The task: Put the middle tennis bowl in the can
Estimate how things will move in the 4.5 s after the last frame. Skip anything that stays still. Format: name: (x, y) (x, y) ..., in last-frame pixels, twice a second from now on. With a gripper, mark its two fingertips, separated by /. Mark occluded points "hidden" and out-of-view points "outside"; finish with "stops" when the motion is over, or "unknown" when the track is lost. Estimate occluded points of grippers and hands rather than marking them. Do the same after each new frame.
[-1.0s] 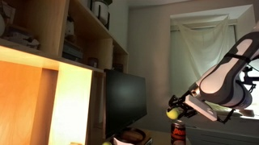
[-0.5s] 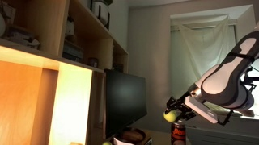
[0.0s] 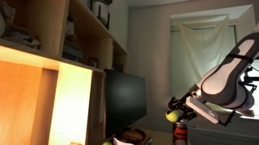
yellow tennis ball: (173, 116) (170, 110) (169, 107) (173, 109) (176, 113) (179, 115) (180, 120) (181, 122) hidden hidden
gripper: (177, 120)/(168, 114) (176, 118)/(168, 112) (173, 109)/(165, 102) (177, 113)/(169, 107) (181, 117)/(172, 111) (184, 120)/(175, 113) (187, 121)/(175, 112) (188, 121)/(175, 111) (188, 119)/(175, 109) (185, 116)/(172, 106)

